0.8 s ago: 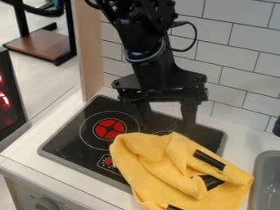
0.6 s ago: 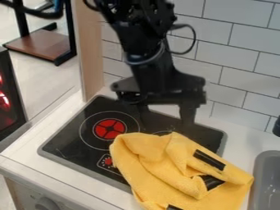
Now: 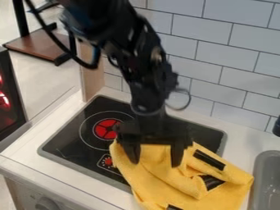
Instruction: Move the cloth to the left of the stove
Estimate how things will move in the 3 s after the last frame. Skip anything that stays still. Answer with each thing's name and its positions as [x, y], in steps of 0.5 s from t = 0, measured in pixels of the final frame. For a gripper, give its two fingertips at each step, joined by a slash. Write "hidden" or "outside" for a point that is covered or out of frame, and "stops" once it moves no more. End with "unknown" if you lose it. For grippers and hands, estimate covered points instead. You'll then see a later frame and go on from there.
yellow cloth with black tape strips: [180, 176] [181, 176] [185, 172] [178, 155] [136, 133] [127, 130] [122, 128]
black robot gripper: [135, 164]/[175, 167] [141, 175]/[178, 178] [147, 165]/[182, 166] [143, 143]/[175, 141] [105, 128]/[135, 123] [97, 117]/[128, 111] [92, 111]/[123, 103]

